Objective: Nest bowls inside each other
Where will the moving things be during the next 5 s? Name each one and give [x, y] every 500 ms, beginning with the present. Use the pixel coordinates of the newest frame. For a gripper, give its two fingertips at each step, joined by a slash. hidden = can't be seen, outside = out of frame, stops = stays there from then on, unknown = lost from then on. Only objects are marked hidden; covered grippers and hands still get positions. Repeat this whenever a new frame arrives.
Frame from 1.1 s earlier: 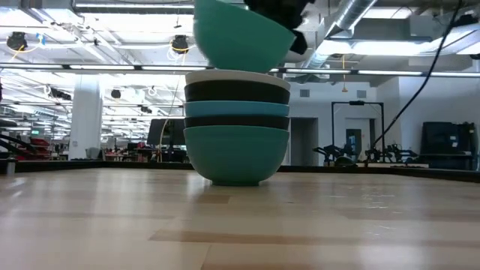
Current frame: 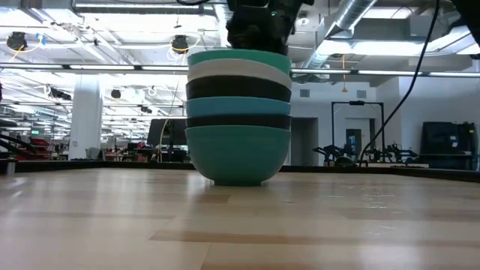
robot's left gripper: outside outside outside outside outside outside outside outside outside [108, 4]/outside [110, 1]/outside
robot's right gripper: [249, 92]/[252, 97] [240, 86]/[248, 97] [226, 49]/[232, 63] [262, 10]/[264, 19] outside outside outside outside outside outside outside

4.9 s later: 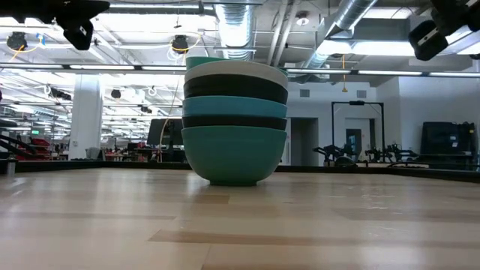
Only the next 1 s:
robot's left gripper: outside [115, 15]/[107, 4] [117, 28]/[109, 18]
robot's right gripper: outside outside [426, 10]/[413, 24]

